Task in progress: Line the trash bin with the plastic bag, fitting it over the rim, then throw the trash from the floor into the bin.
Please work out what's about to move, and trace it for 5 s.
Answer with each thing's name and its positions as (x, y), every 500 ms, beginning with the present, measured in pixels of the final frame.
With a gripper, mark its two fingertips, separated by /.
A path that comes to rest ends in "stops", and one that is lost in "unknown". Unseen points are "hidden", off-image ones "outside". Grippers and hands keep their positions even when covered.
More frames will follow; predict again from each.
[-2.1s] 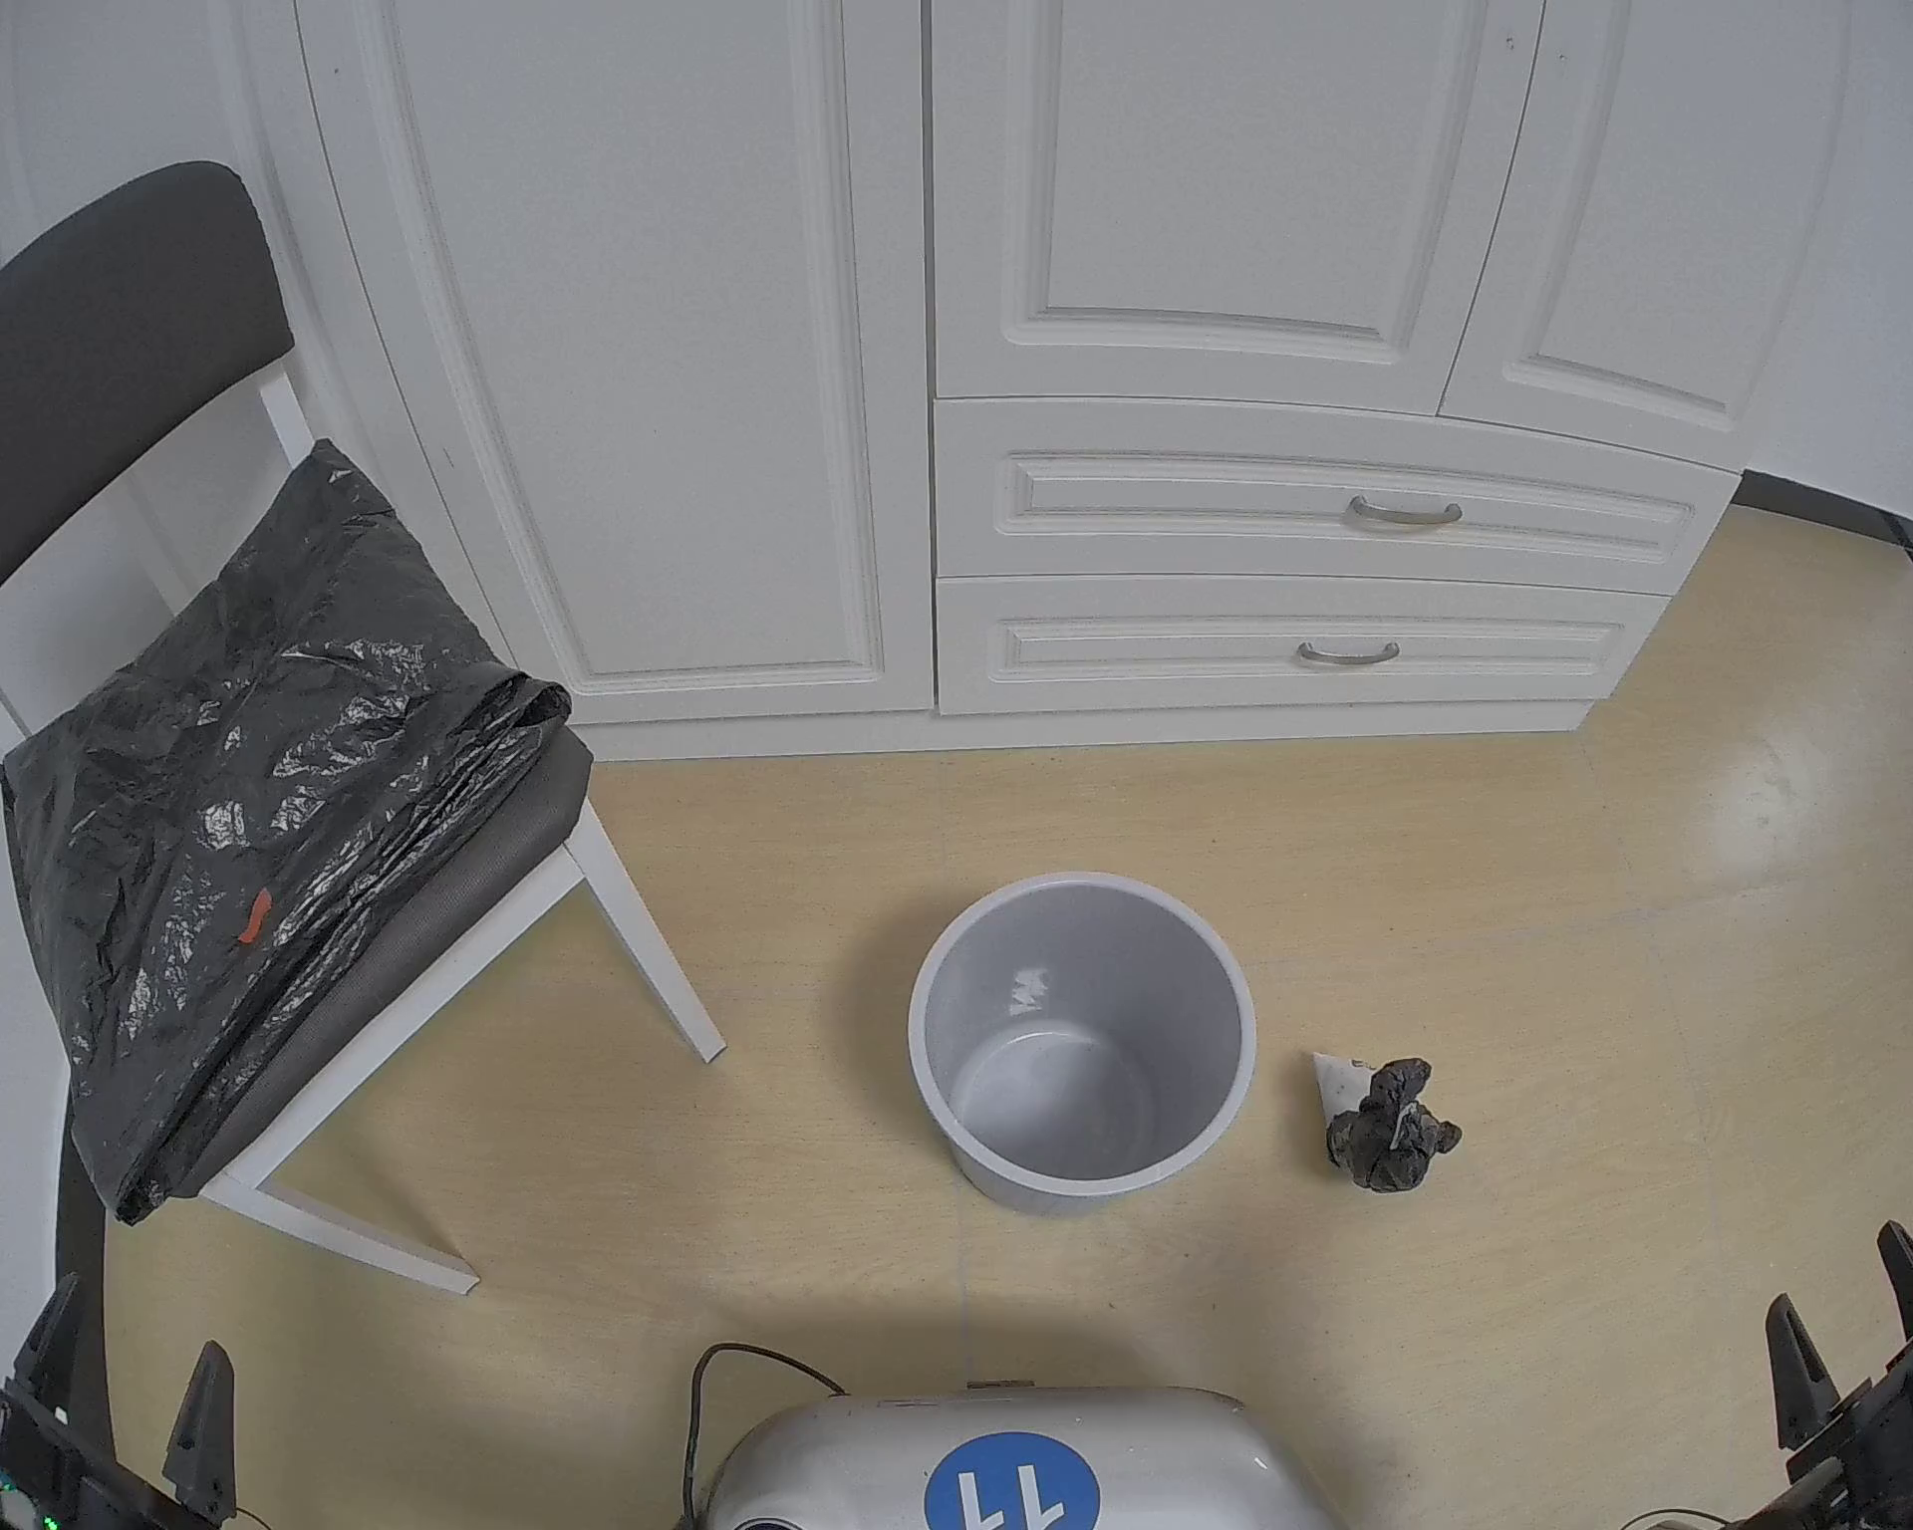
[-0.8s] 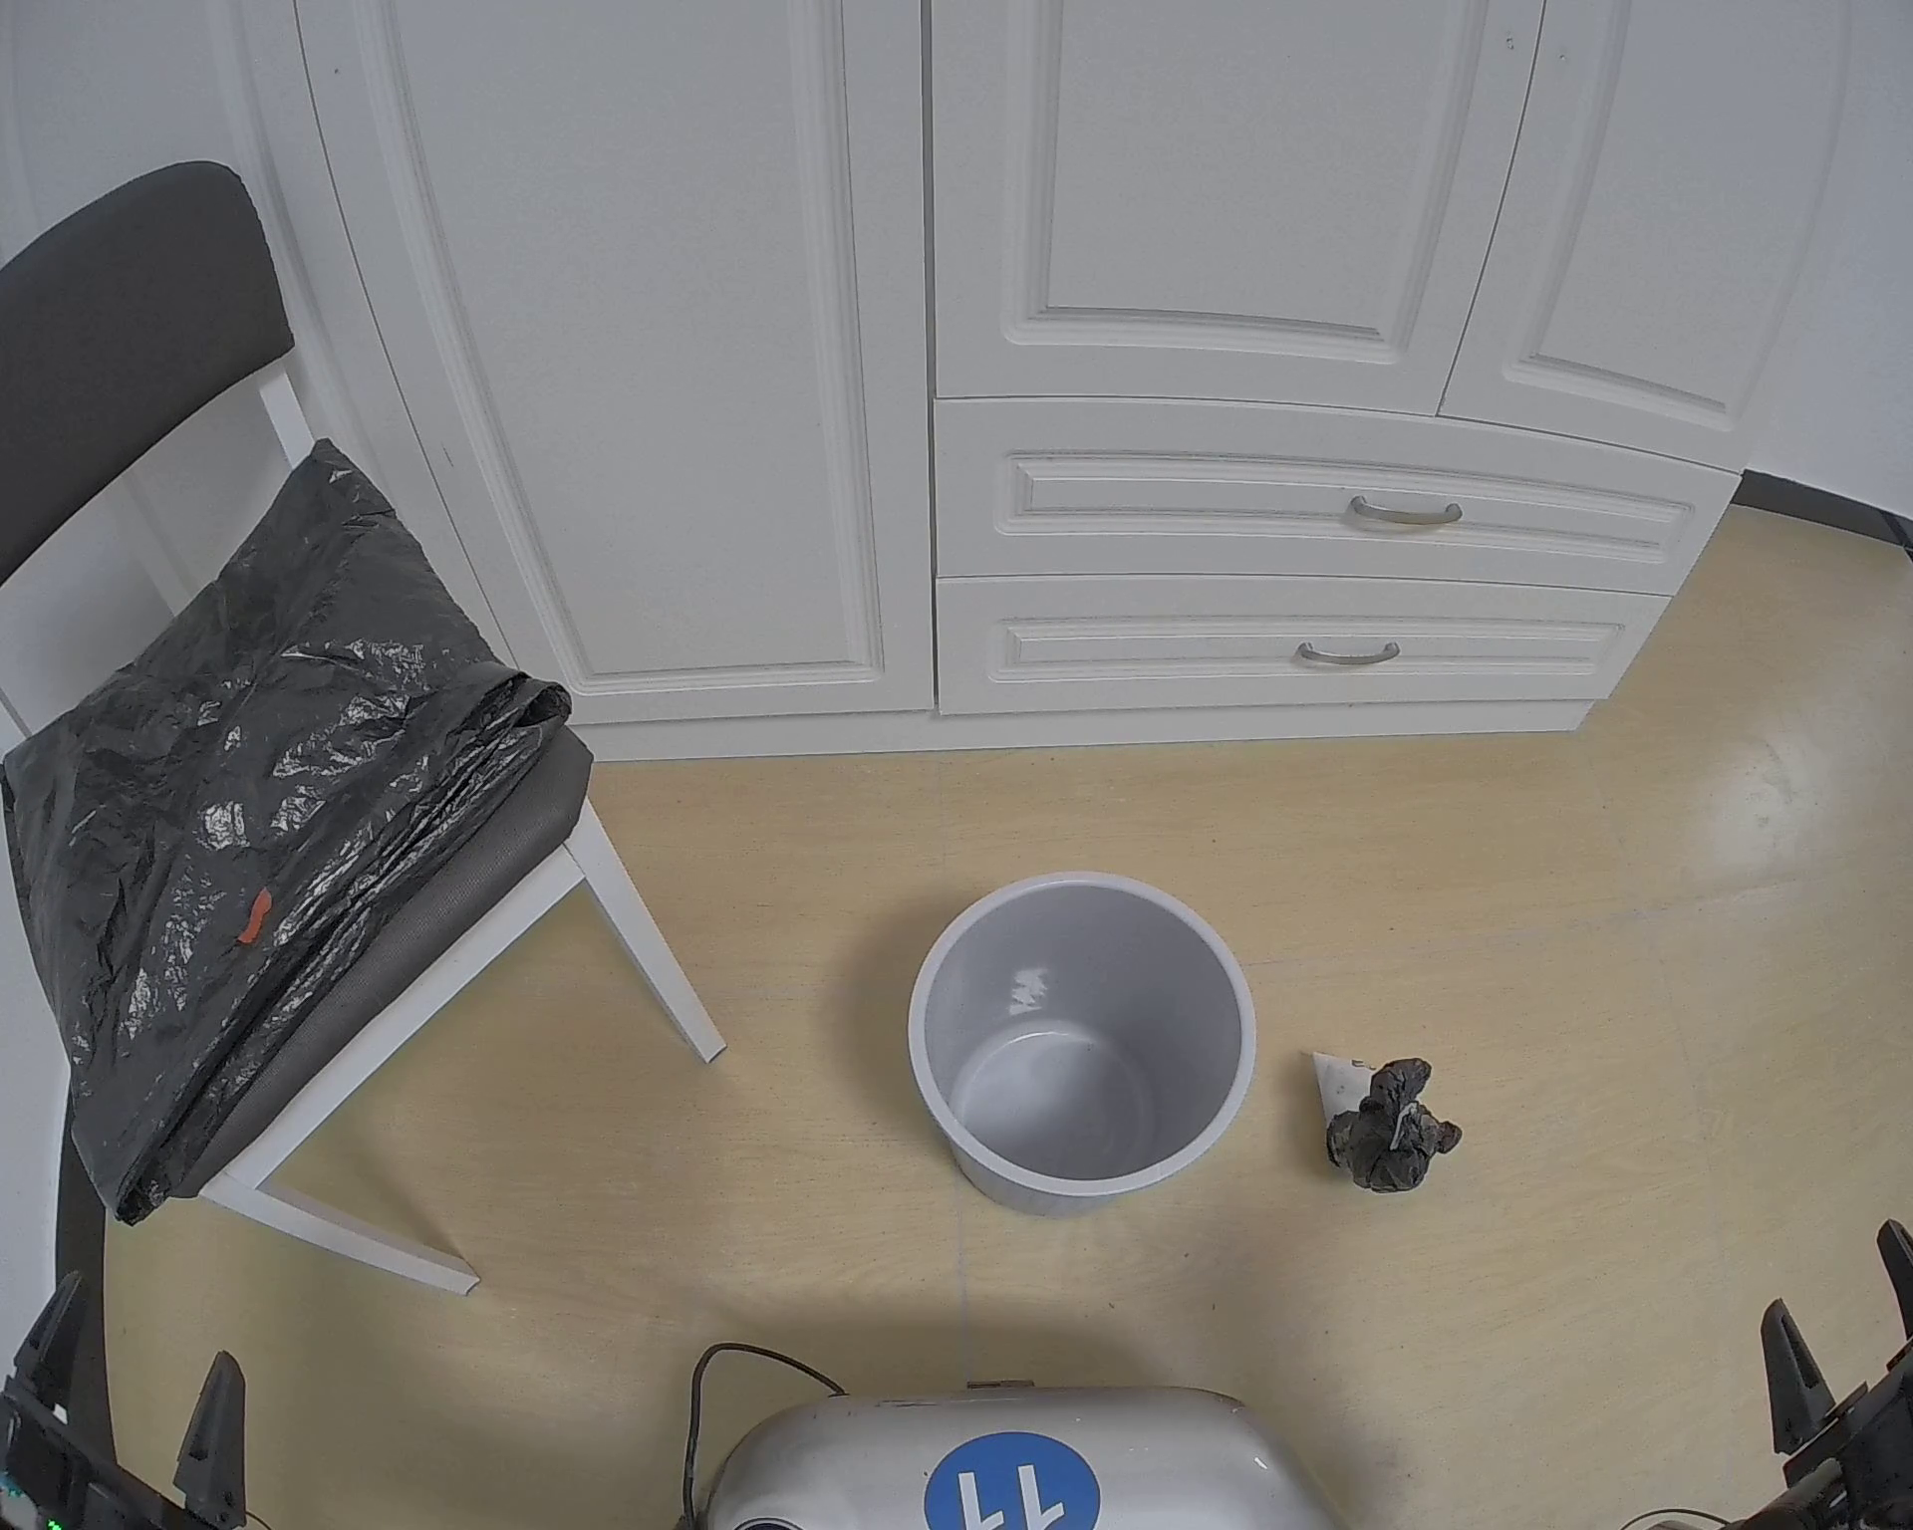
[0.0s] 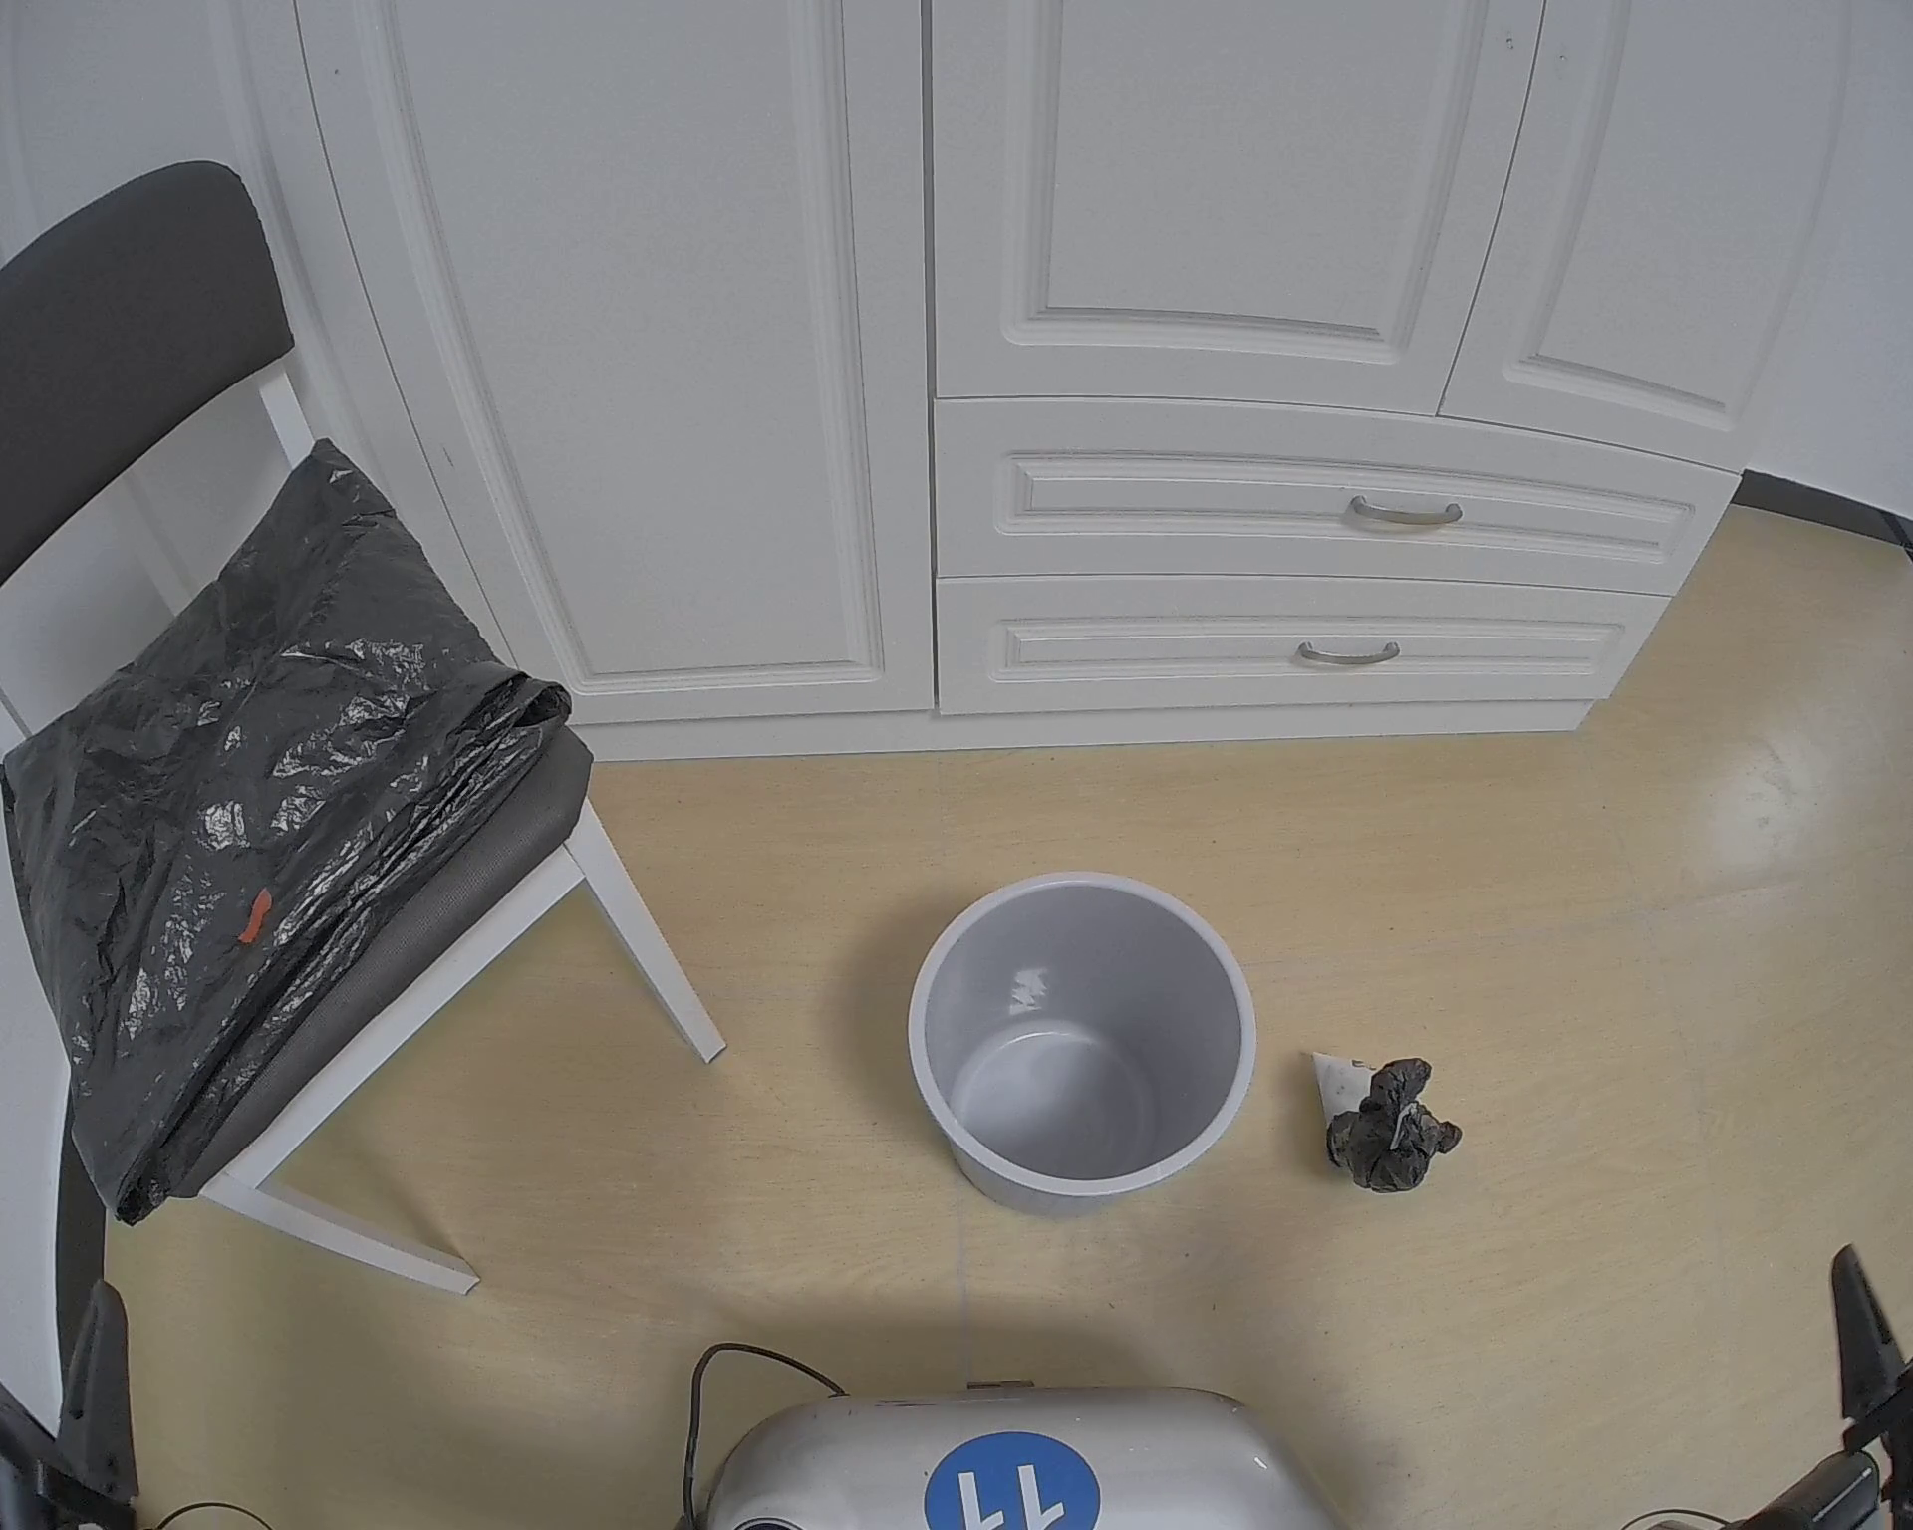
robot's left gripper: outside/(107, 1286) outside/(88, 1083) outside/(116, 1155) (20, 1149)/(148, 1232) (20, 1119)/(140, 1193) (22, 1100)/(137, 1166) (26, 1116)/(135, 1147) (16, 1107)/(127, 1124) (45, 1143)/(152, 1156) (22, 1103)/(123, 1100) (0, 1100)/(97, 1087)
robot's right gripper: (1844, 1253)/outside (1907, 1061)/outside (1800, 844)/(1888, 827) (1693, 918)/(1795, 898) (1698, 898)/(1802, 882) (1705, 882)/(1808, 869) (1707, 862)/(1808, 849) (1710, 863)/(1809, 849) (1707, 871)/(1805, 852) (1711, 867)/(1807, 849) (1703, 881)/(1799, 858)

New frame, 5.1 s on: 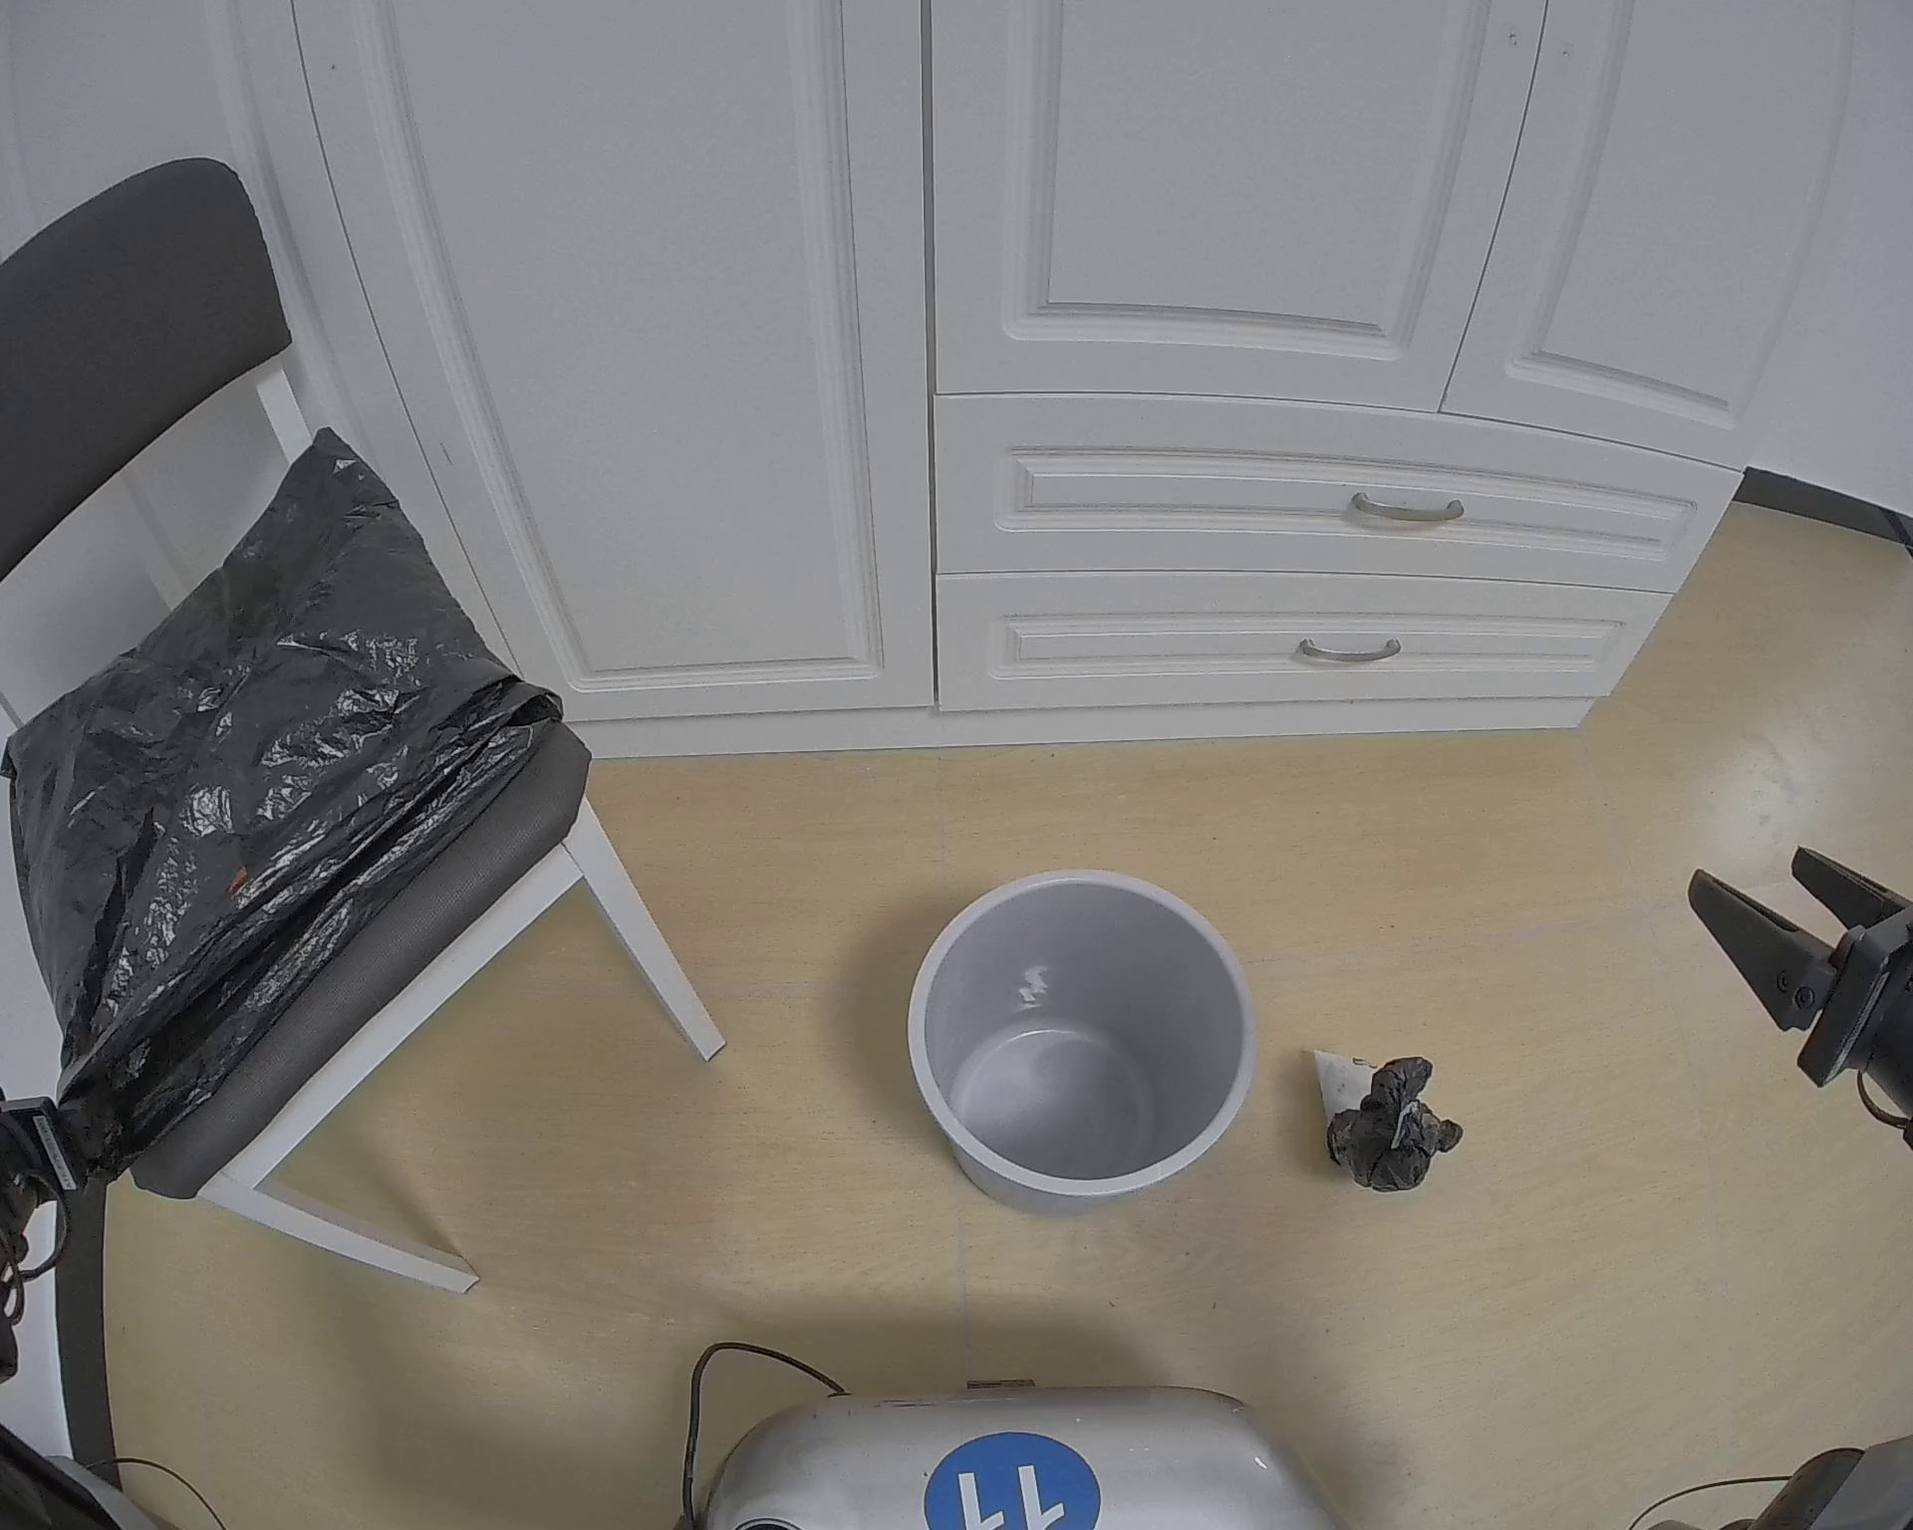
black plastic bag: (257, 795) (279, 783) (301, 772) (346, 787) (427, 843) (508, 899) (525, 969) (521, 997) (525, 1005) (523, 1016) (526, 1033)
robot's left gripper: outside/(96, 1083) (47, 1089)/(67, 1086) (75, 1021)/(80, 1020) (183, 873)/(187, 874) (145, 761)/(146, 763) (74, 859)/(71, 864) (29, 874)/(24, 881) (29, 884)/(23, 892) (21, 883)/(15, 892) (1, 890)/outside outside
robot's right gripper: (1701, 883)/(1797, 860) (1696, 897)/(1788, 868) (1669, 894)/(1753, 847) (1578, 876)/(1667, 812) (1337, 924)/(1475, 851) (1119, 873)/(1298, 828) (1004, 859)/(1194, 821) (977, 1007)/(1167, 932) (954, 1017)/(1151, 936) (889, 1055)/(1088, 968) (899, 930)/(1092, 870)

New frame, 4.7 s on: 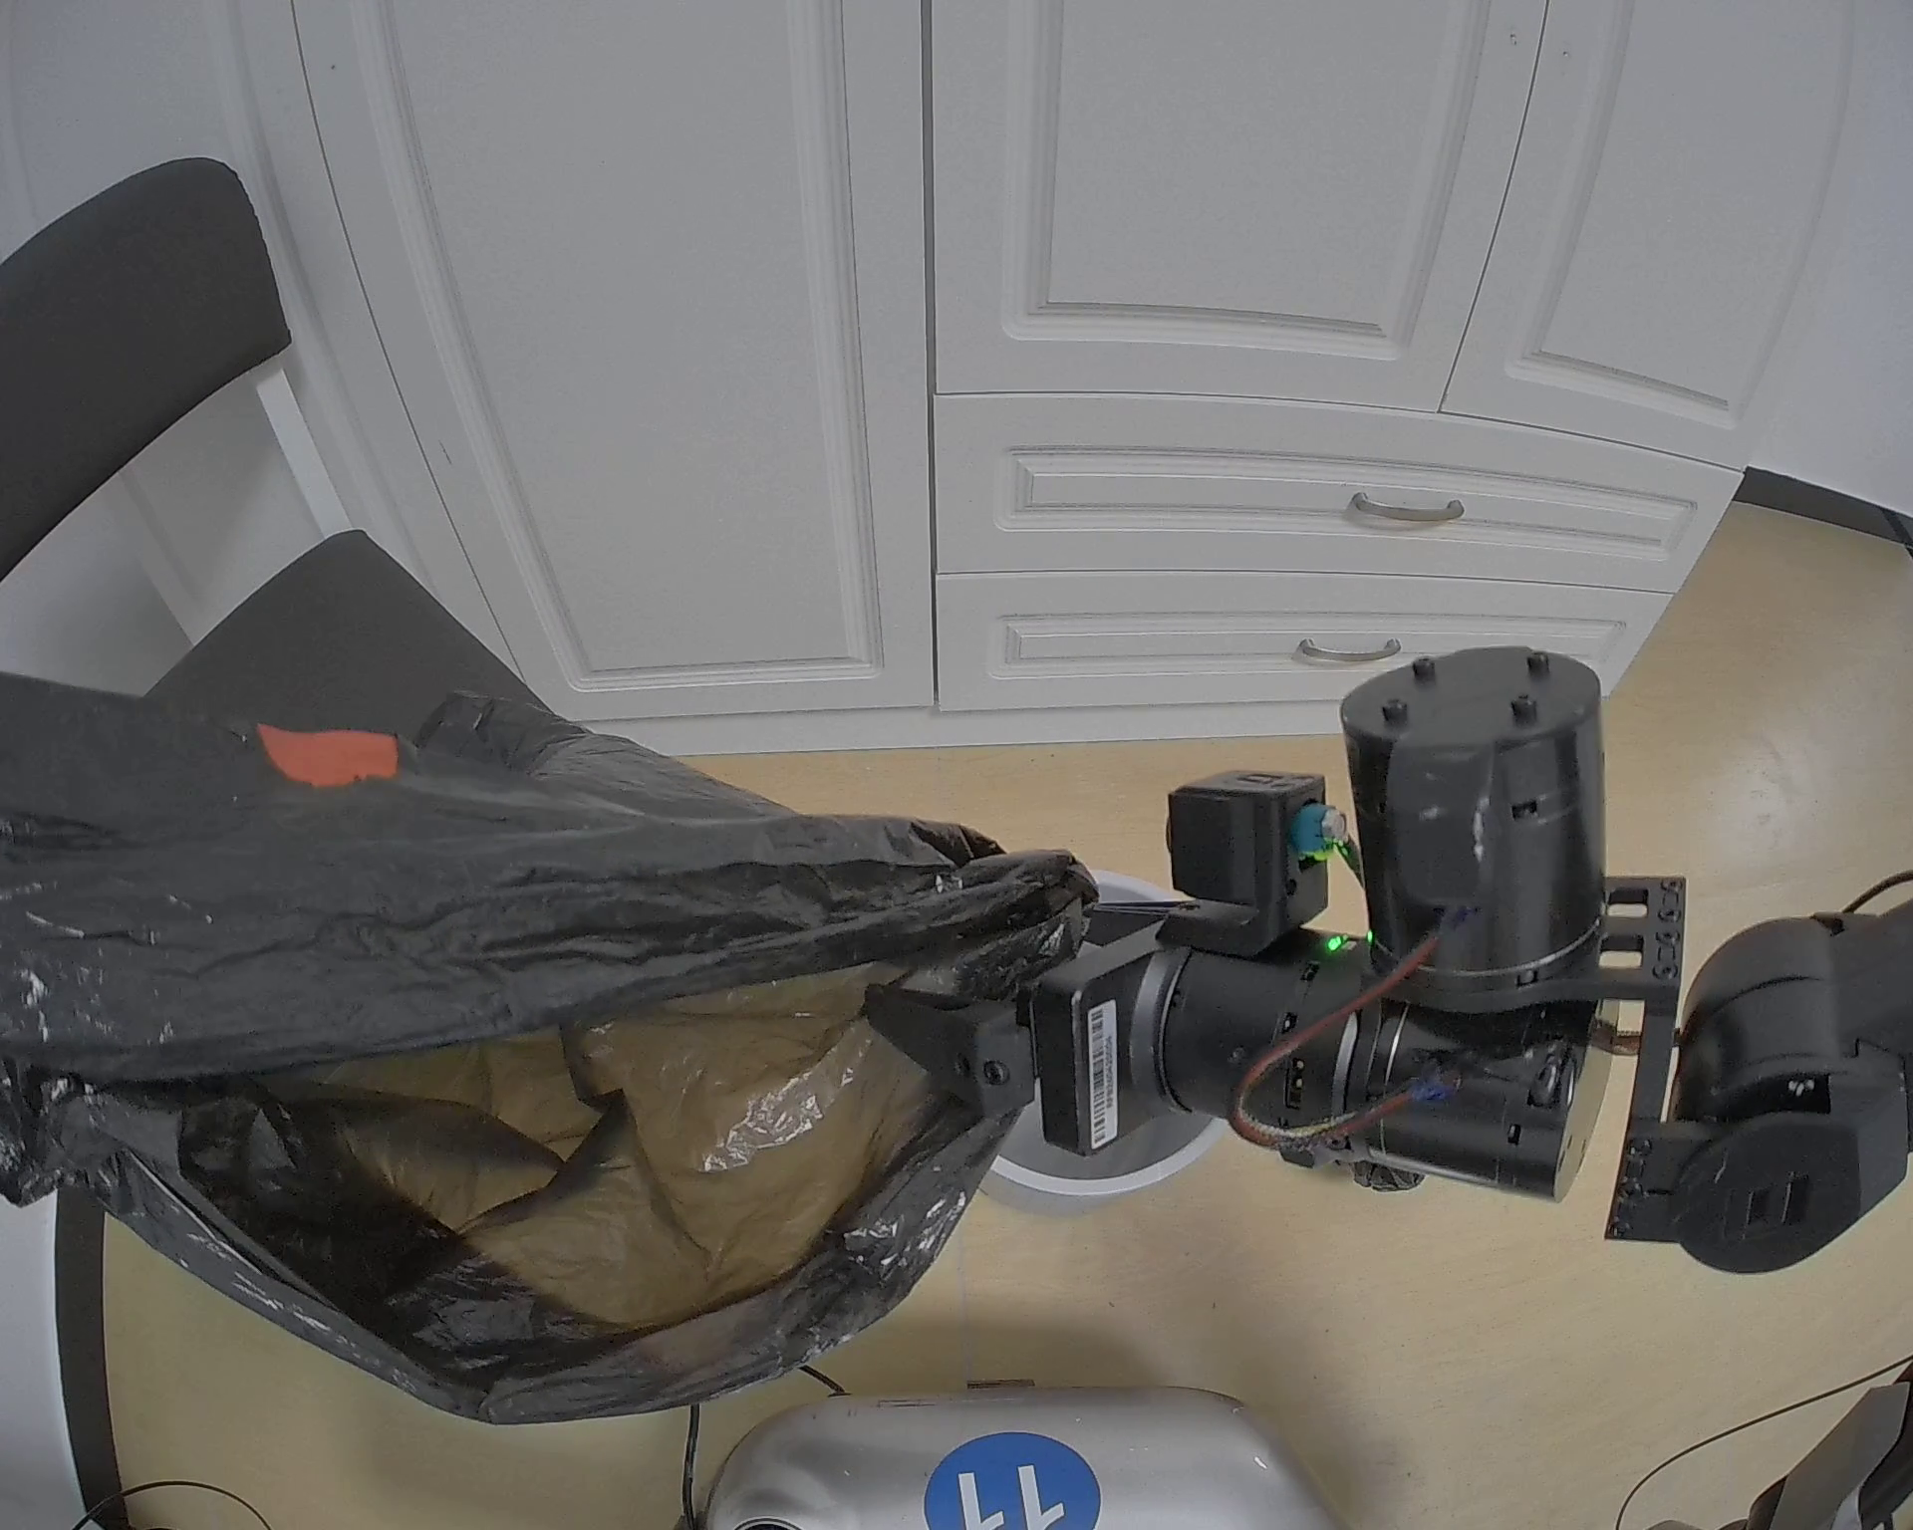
black plastic bag: (520, 1022) (529, 1040) (577, 1050) (625, 1060) (673, 1070) (974, 935) (1100, 1046) (1218, 968) (1327, 963) (1290, 1039) (1164, 1052)
robot's left gripper: outside outside (6, 1023)/outside (43, 1076)/(35, 1092) (155, 899)/(148, 906) (562, 740)/(570, 738) (712, 951)/(721, 952) (892, 770)/(903, 769) (1036, 844)/(1047, 844) (1015, 974)/(1024, 974) (944, 1098)/(951, 1099)
robot's right gripper: (877, 1000)/(1076, 923) (918, 898)/(1103, 847) (887, 977)/(1072, 897) (1011, 959)/(1020, 954) (1226, 953)/(1234, 948) (1482, 899)/(1487, 896) (1558, 996)/(1565, 991) (1622, 928)/(1629, 924) (1674, 894)/(1680, 890) (1588, 1003)/(1595, 998) (1345, 963)/(1353, 956)

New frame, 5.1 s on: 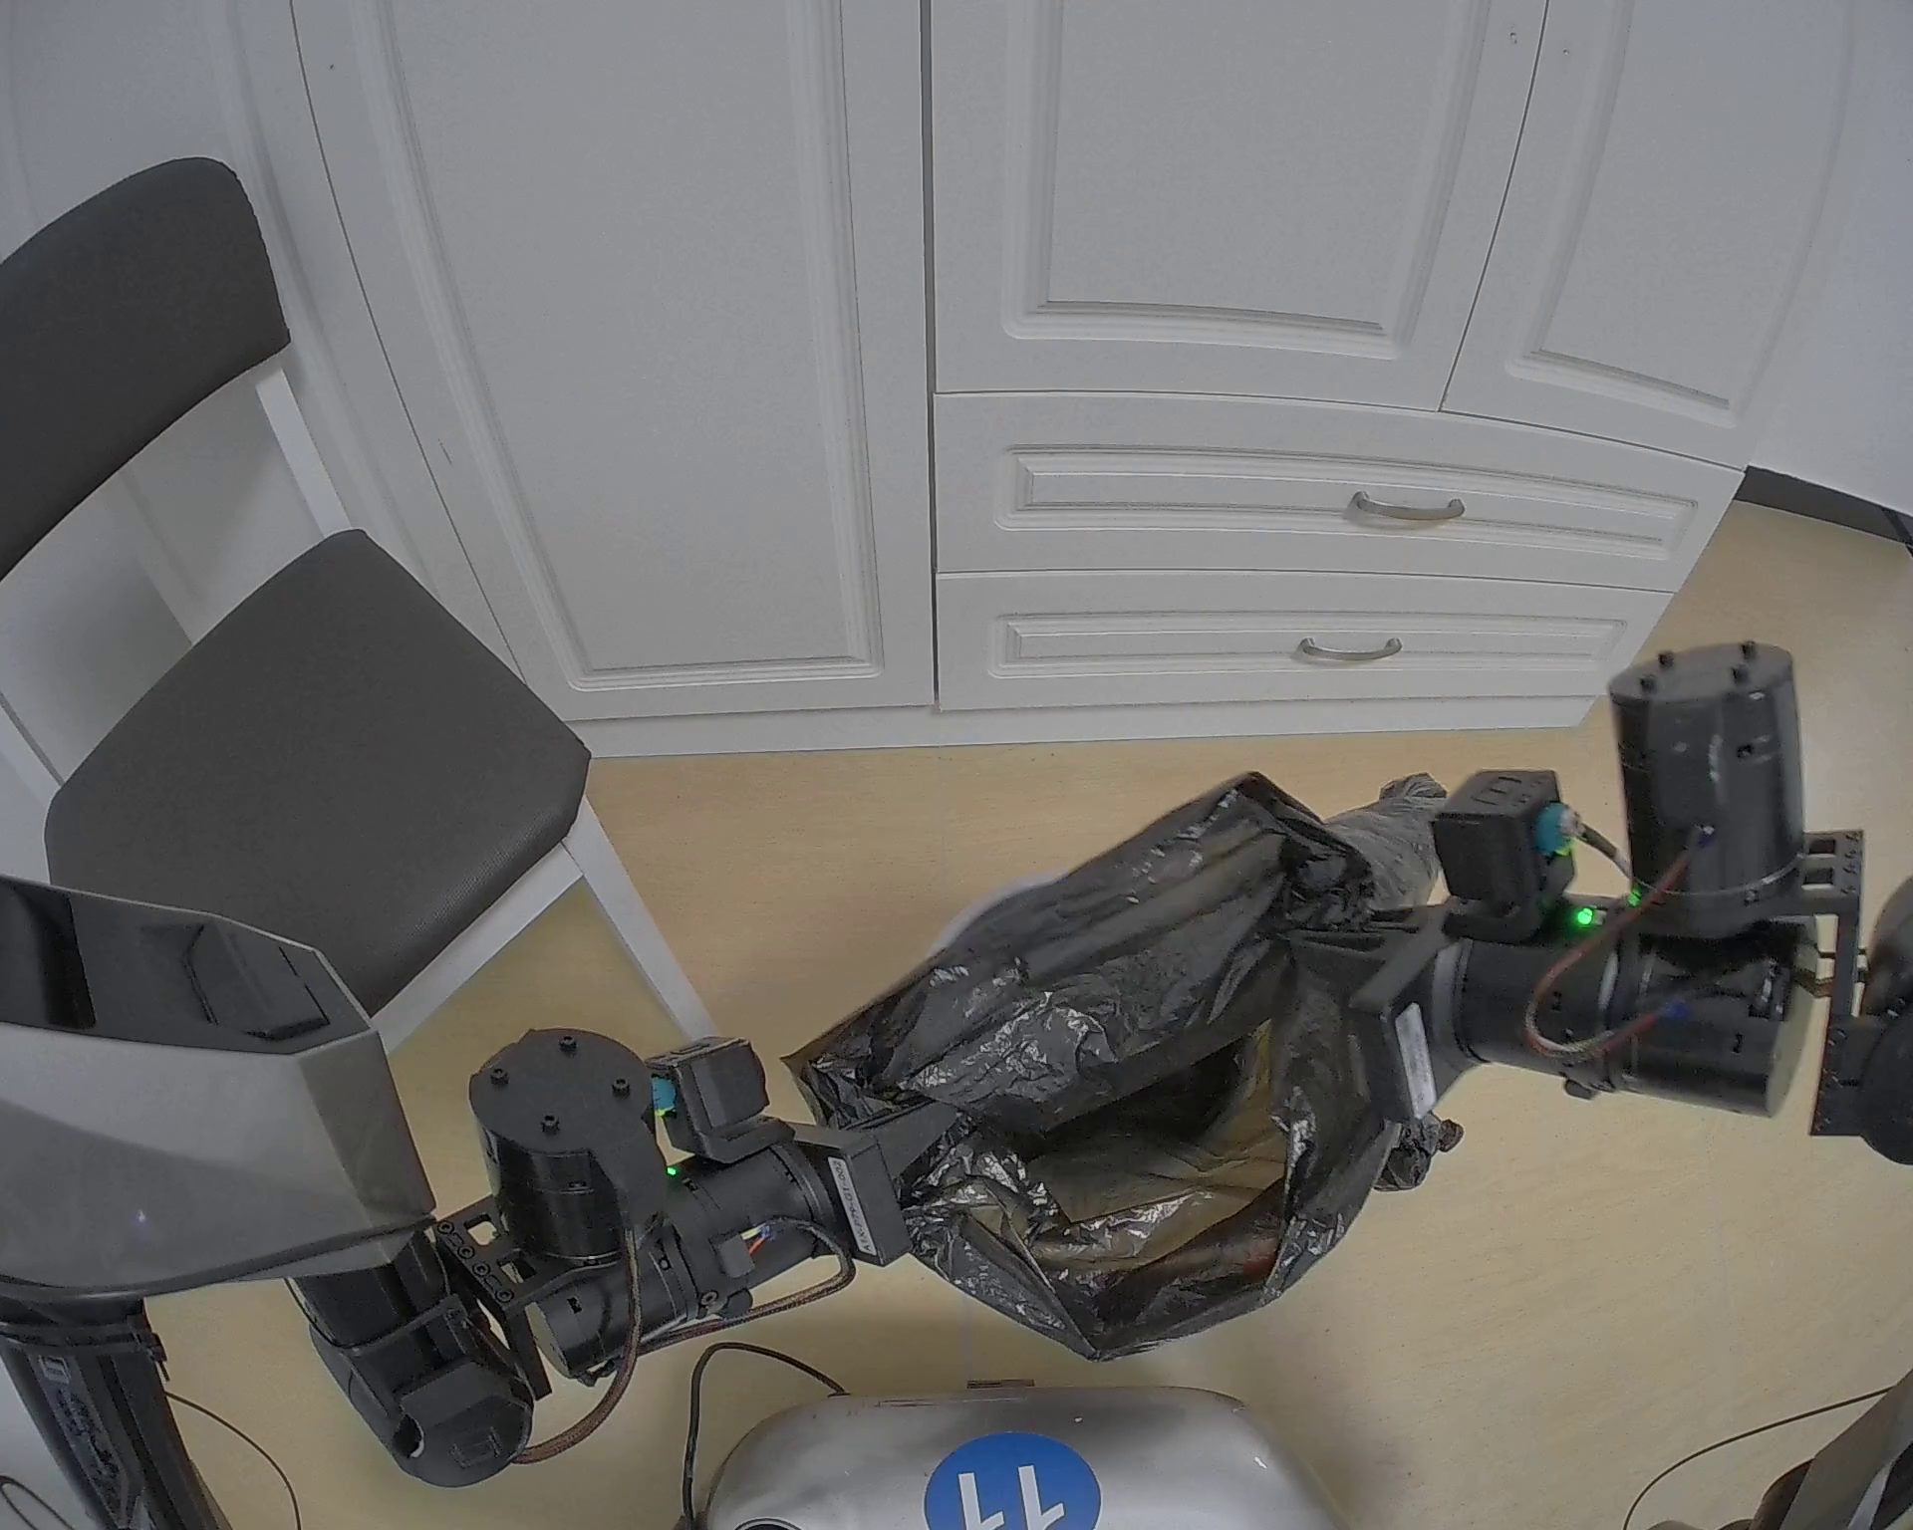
black plastic bag: (1139, 1055) (1073, 1057) (1032, 1058) (1016, 1055) (1005, 1049) (995, 1044) (996, 1045) (1012, 1057) (1030, 1075) (1022, 1074) (1022, 1093)
robot's left gripper: (939, 1104)/(946, 1104) (960, 1114)/(968, 1115) (946, 1140)/(953, 1141) (873, 1172)/(1011, 1175) (879, 1188)/(1013, 1181) (888, 1159)/(1025, 1143) (932, 1154)/(994, 1145) (954, 1176)/(962, 1175) (969, 1215)/(977, 1215) (938, 1186)/(946, 1188) (892, 1242)/(901, 1245)
robot's right gripper: (1297, 942)/(1305, 935) (1077, 974)/(1085, 968) (964, 1013)/(972, 1007) (918, 1030)/(926, 1025) (862, 1023)/(871, 1019) (819, 1030)/(829, 1027) (820, 1026)/(830, 1023) (912, 1000)/(931, 995) (969, 999)/(1164, 940) (1202, 808)/(1355, 807) (1268, 785)/(1307, 790)

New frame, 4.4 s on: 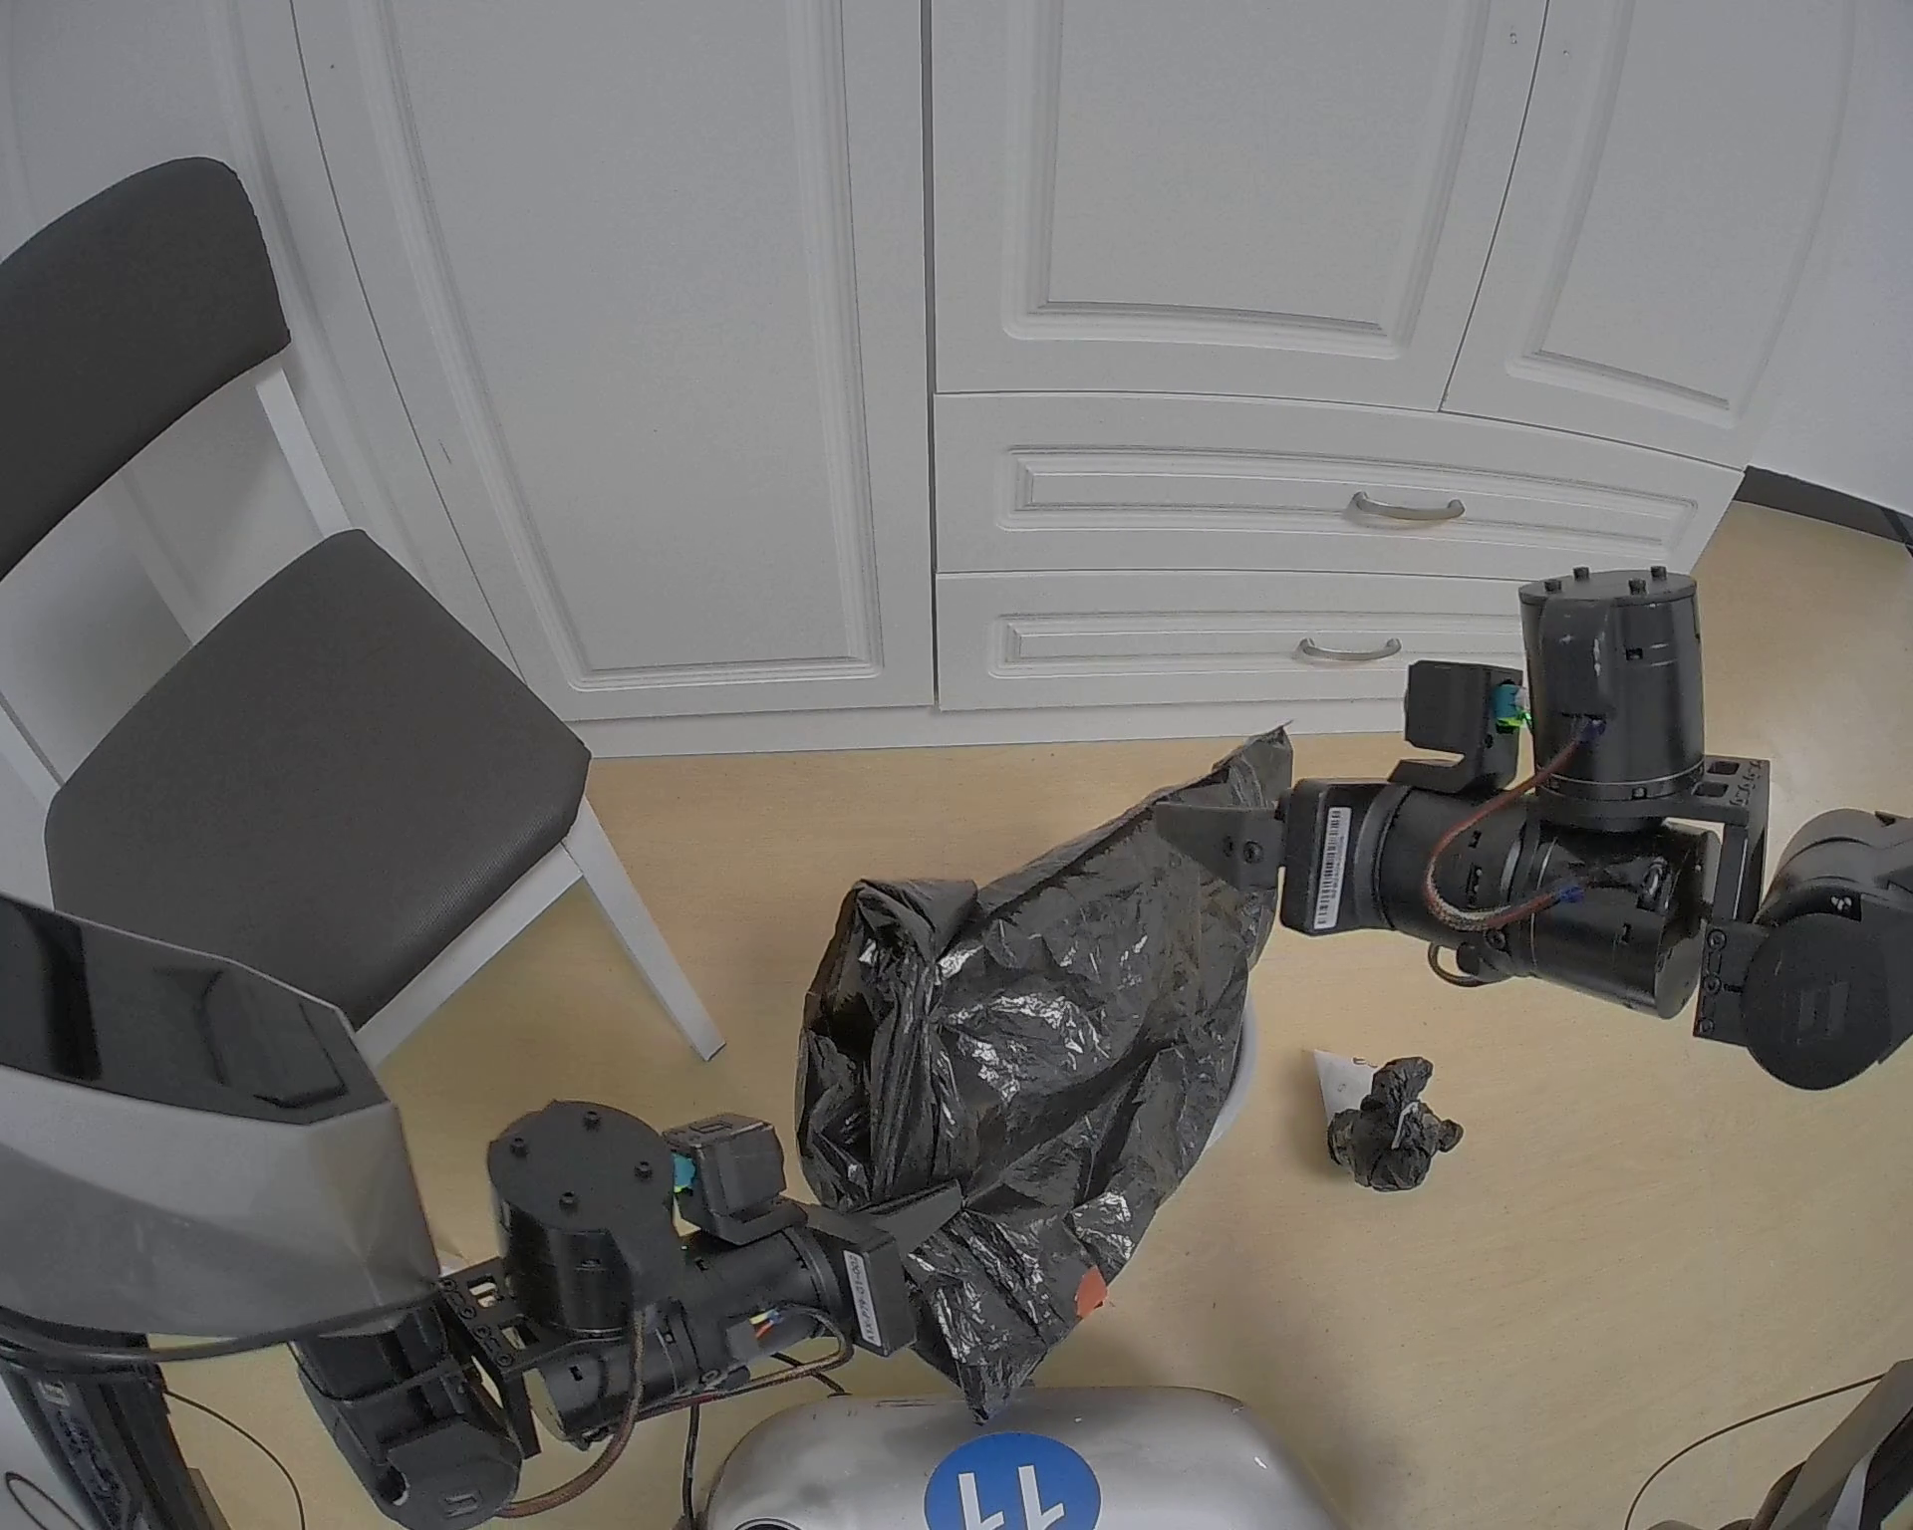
black plastic bag: (1022, 1070) (1022, 1089) (1022, 1108) (1015, 1122) (977, 1117) (970, 1106) (966, 1111) (963, 1109) (969, 1094) (975, 1079) (979, 1076)
robot's left gripper: (945, 1191)/(953, 1193) (895, 1235)/(903, 1238) (896, 1252)/(904, 1255) (878, 1244)/(886, 1247) (824, 1186)/(832, 1187) (824, 1193)/(831, 1194) (821, 1197)/(828, 1198) (825, 1176)/(833, 1178) (896, 1109)/(904, 1111) (937, 1104)/(945, 1105) (878, 1127)/(886, 1129)
robot's right gripper: (1165, 817)/(1327, 810) (1242, 790)/(1337, 799) (1312, 753)/(1319, 754) (1236, 852)/(1243, 854) (1096, 933)/(1102, 935) (1205, 812)/(1212, 814) (1209, 885)/(1216, 886) (1090, 1029)/(1096, 1030) (1080, 1036)/(1086, 1037) (1115, 982)/(1121, 984) (1102, 909)/(1108, 912)

